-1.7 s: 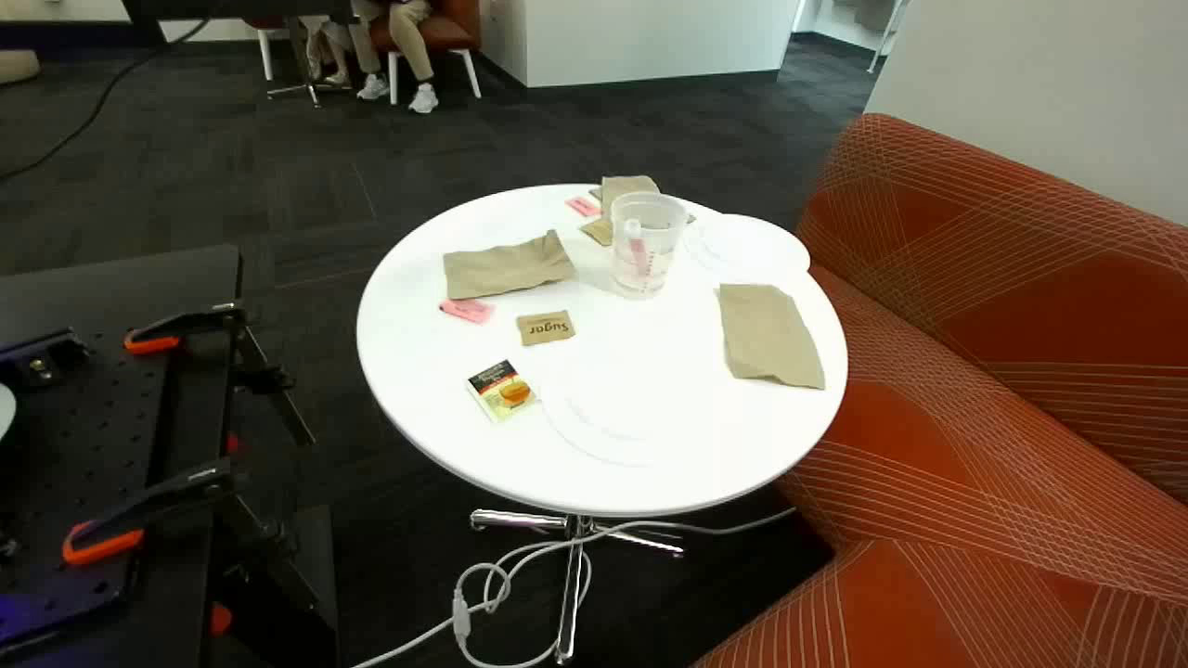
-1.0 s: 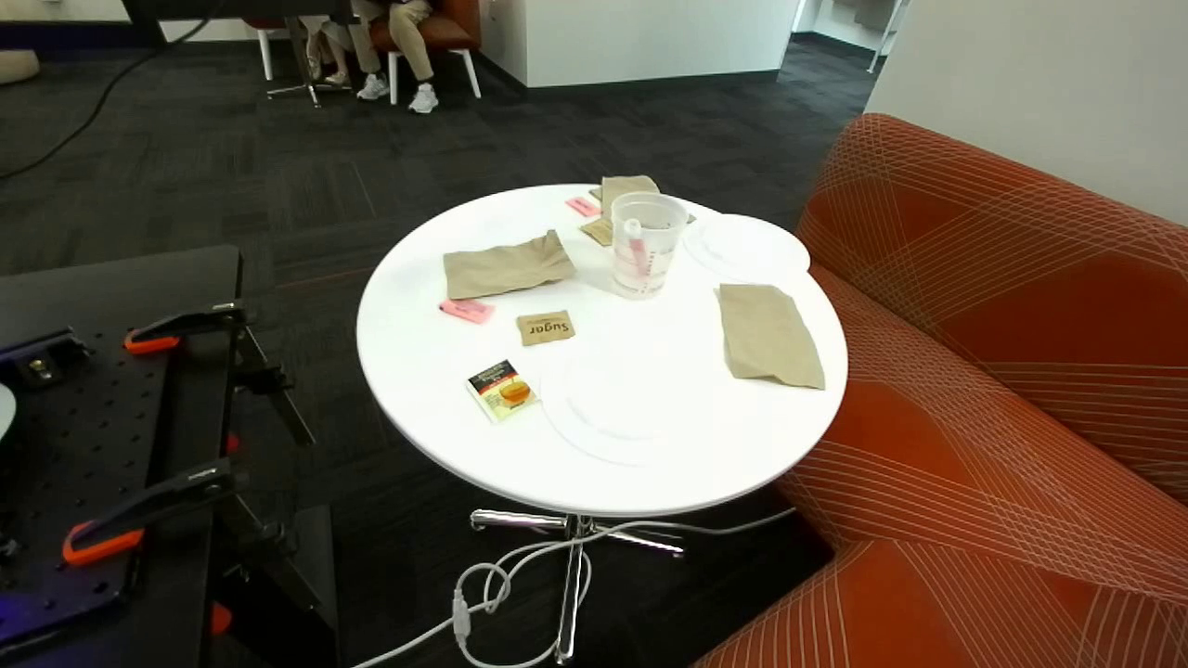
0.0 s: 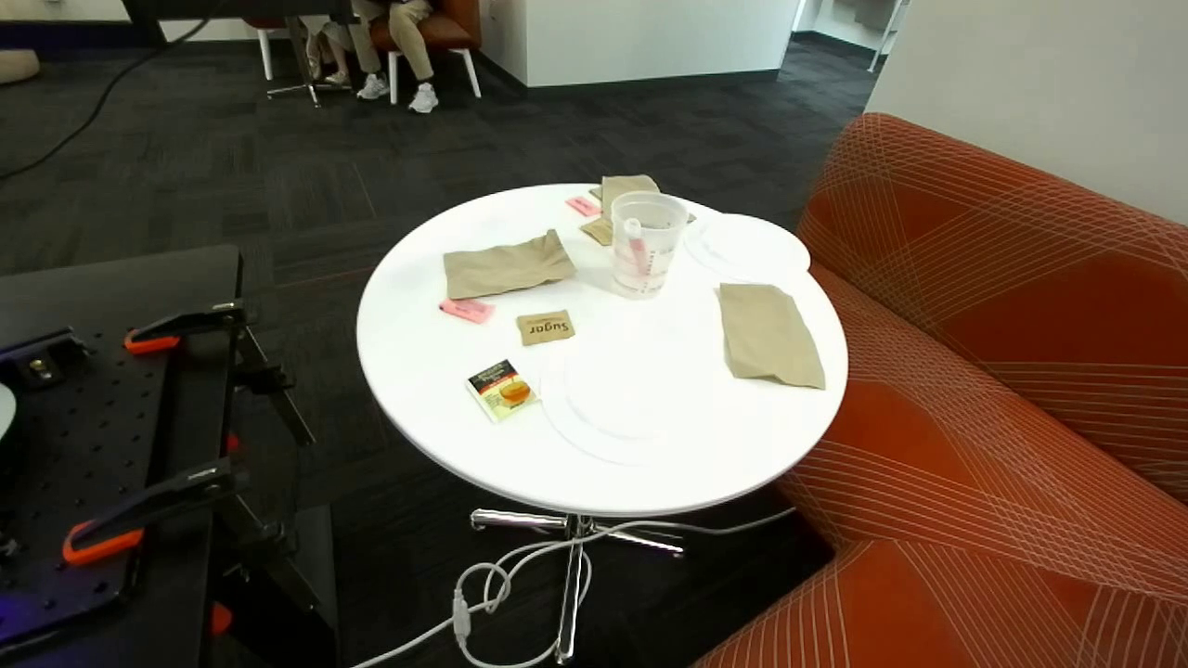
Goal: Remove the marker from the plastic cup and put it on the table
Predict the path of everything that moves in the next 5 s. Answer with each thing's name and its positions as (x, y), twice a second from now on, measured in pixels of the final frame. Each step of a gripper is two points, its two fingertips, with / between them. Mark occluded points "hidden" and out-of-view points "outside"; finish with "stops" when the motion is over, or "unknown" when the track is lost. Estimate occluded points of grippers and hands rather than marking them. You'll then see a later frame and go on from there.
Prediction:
gripper: outside outside outside outside (643, 53)/(570, 43) (668, 122)/(603, 105) (673, 131)/(608, 114) (666, 144)/(606, 127) (646, 181)/(611, 168) (651, 203)/(618, 189) (652, 211)/(624, 199)

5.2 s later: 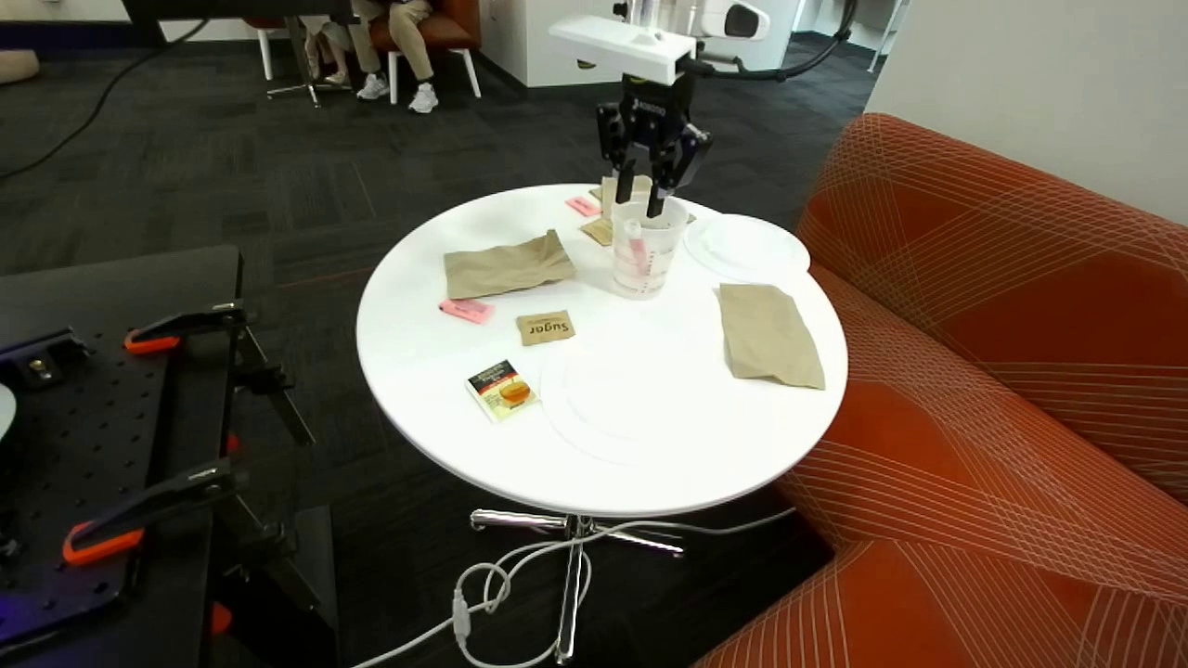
red and white marker: (639, 254) (639, 254) (626, 254) (631, 253) (629, 206) (623, 148) (611, 119) (588, 130) (569, 158) (555, 187) (548, 204)
gripper: (653, 215)/(623, 202) (648, 230)/(619, 217) (634, 245)/(607, 231) (629, 239)/(618, 232) (649, 201)/(636, 196) (641, 128)/(627, 123) (614, 106)/(600, 102) (586, 122)/(573, 119) (568, 154)/(556, 151) (555, 187)/(543, 184) (546, 206)/(534, 203)

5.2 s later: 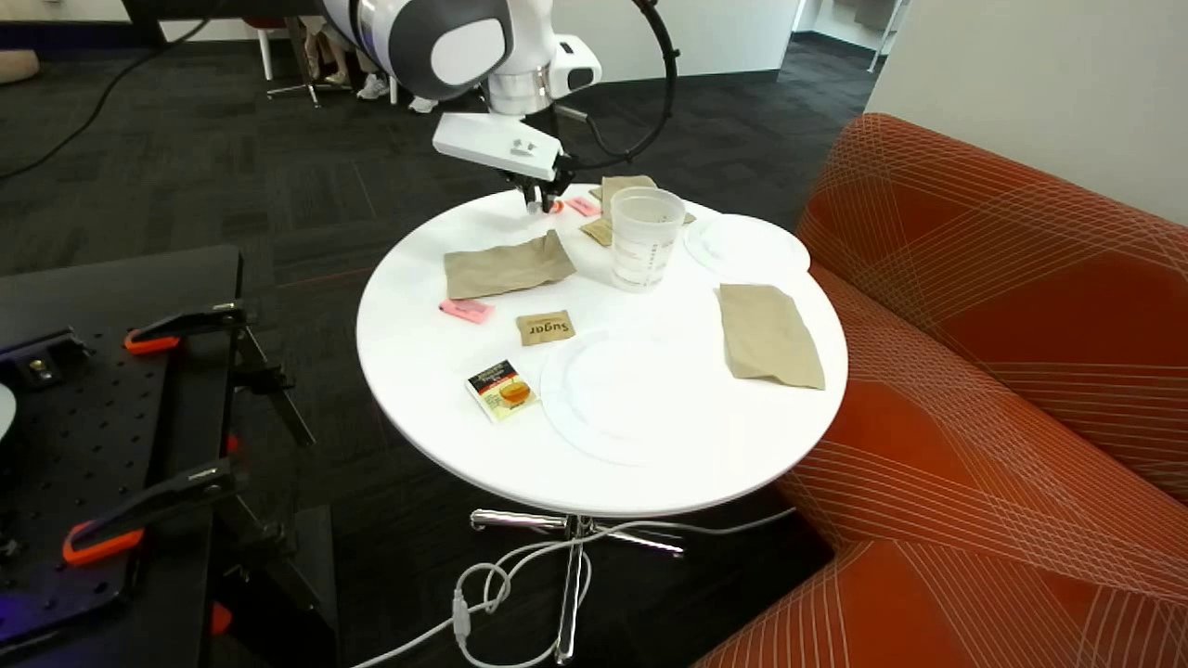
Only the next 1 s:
gripper: (548, 207)/(532, 203) (552, 209)/(505, 198) (566, 189)/(510, 177)

